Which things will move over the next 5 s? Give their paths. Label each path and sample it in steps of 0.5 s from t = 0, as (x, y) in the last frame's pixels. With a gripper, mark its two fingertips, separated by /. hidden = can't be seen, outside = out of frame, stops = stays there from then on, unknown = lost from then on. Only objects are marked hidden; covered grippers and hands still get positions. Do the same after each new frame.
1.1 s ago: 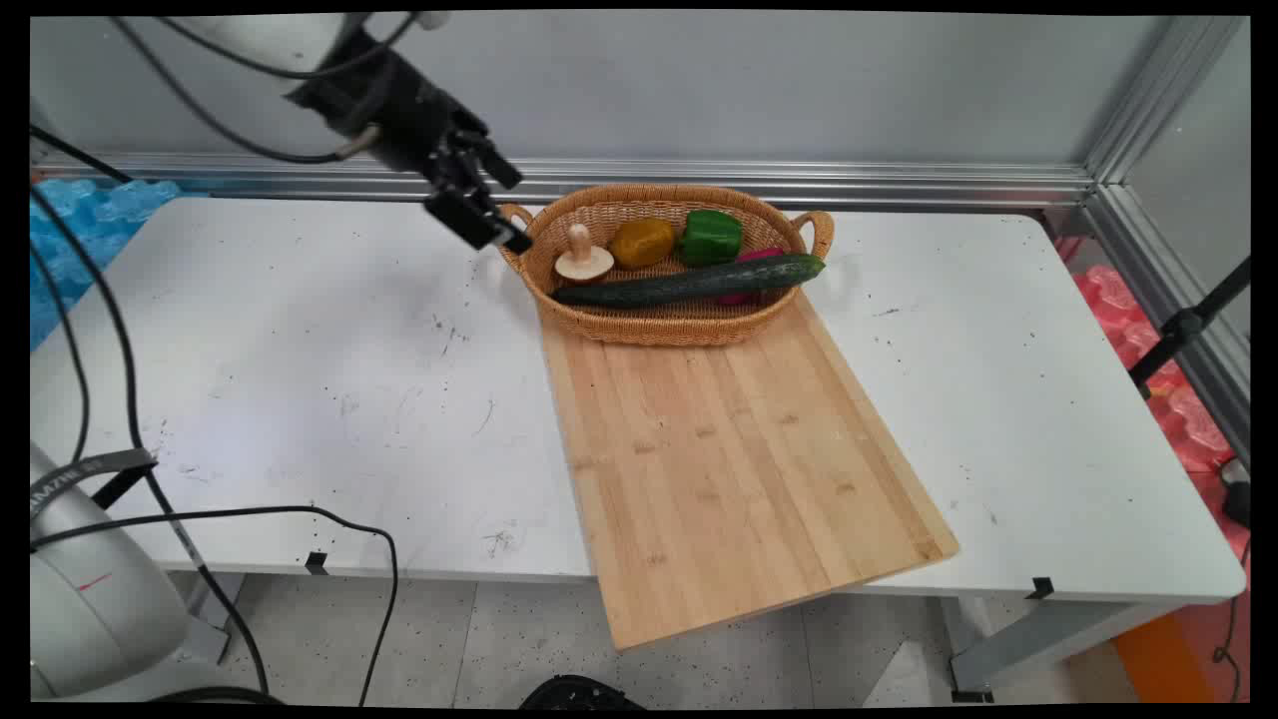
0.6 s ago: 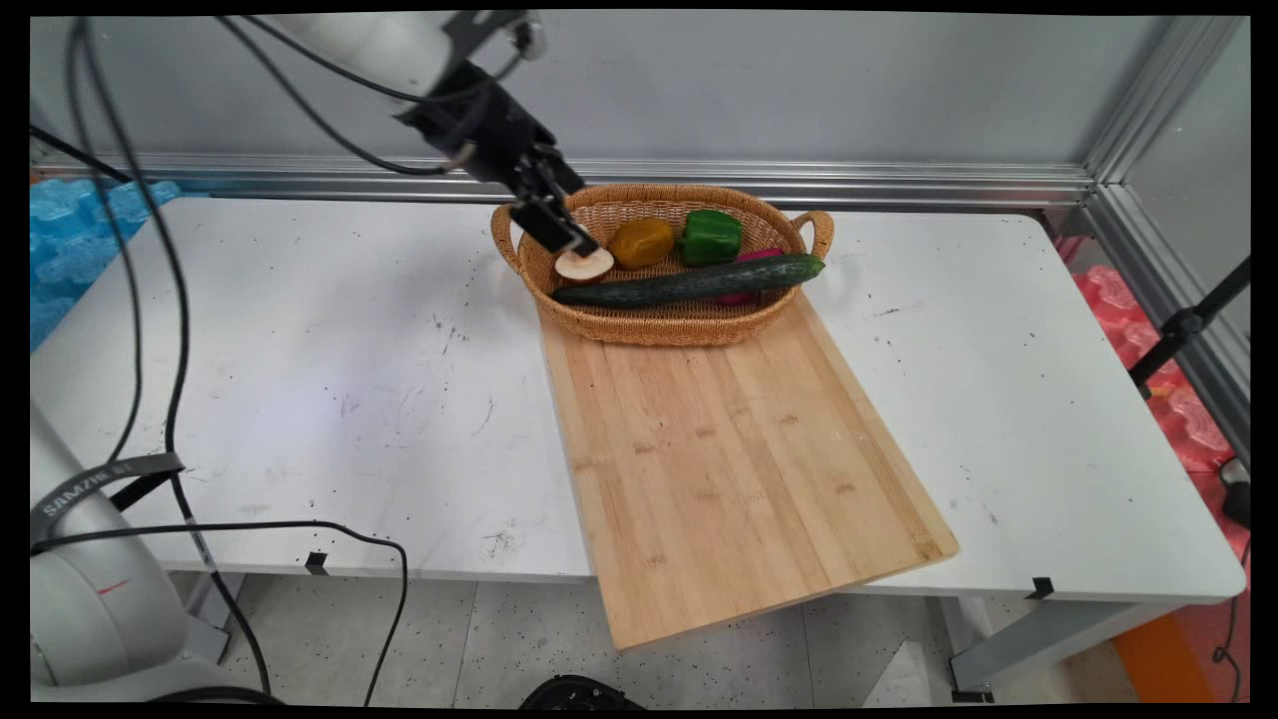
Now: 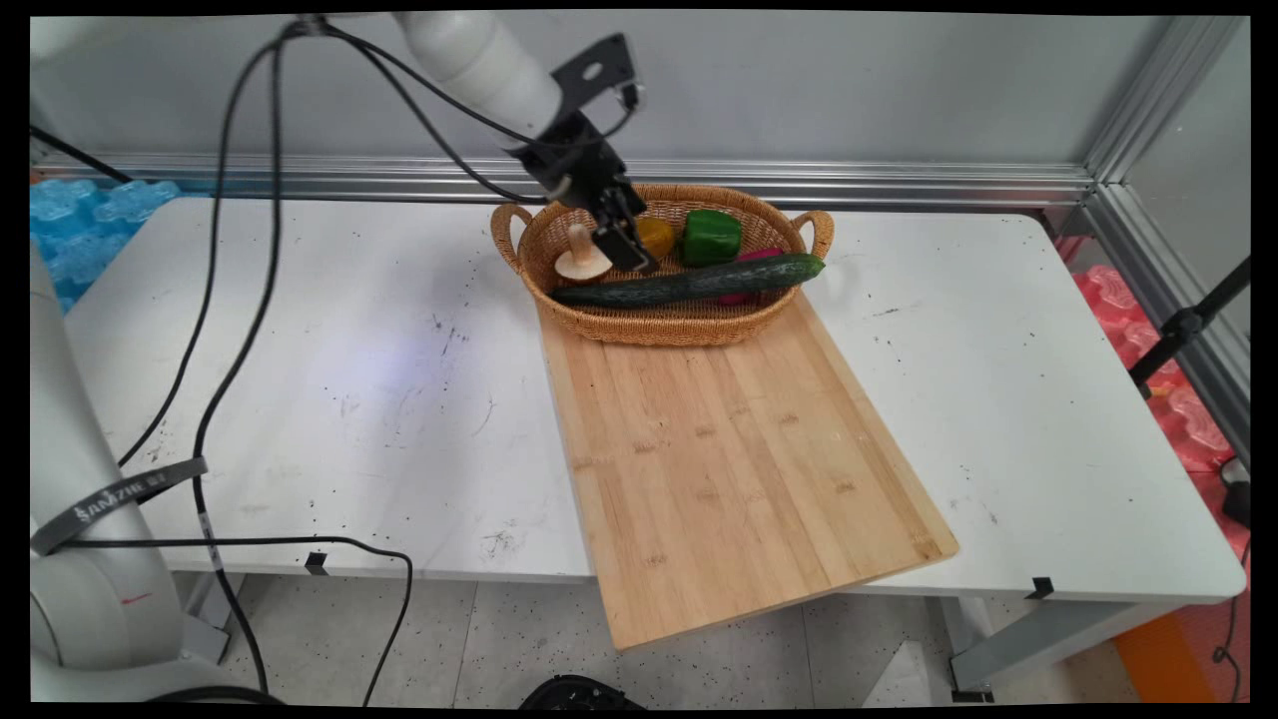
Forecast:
green cucumber: (695, 282) (695, 282) (695, 282) (696, 278) (704, 255) (716, 222) (720, 229) (718, 274) (713, 325) (708, 362) (705, 383)
robot gripper: (643, 270)/(641, 208) (664, 297)/(664, 239) (681, 312)/(673, 264) (686, 302)/(680, 270) (693, 277)/(687, 245) (701, 245)/(696, 212) (699, 253)/(698, 219) (694, 300)/(694, 264) (690, 349)/(690, 313) (688, 386)/(688, 350) (687, 407)/(687, 372)

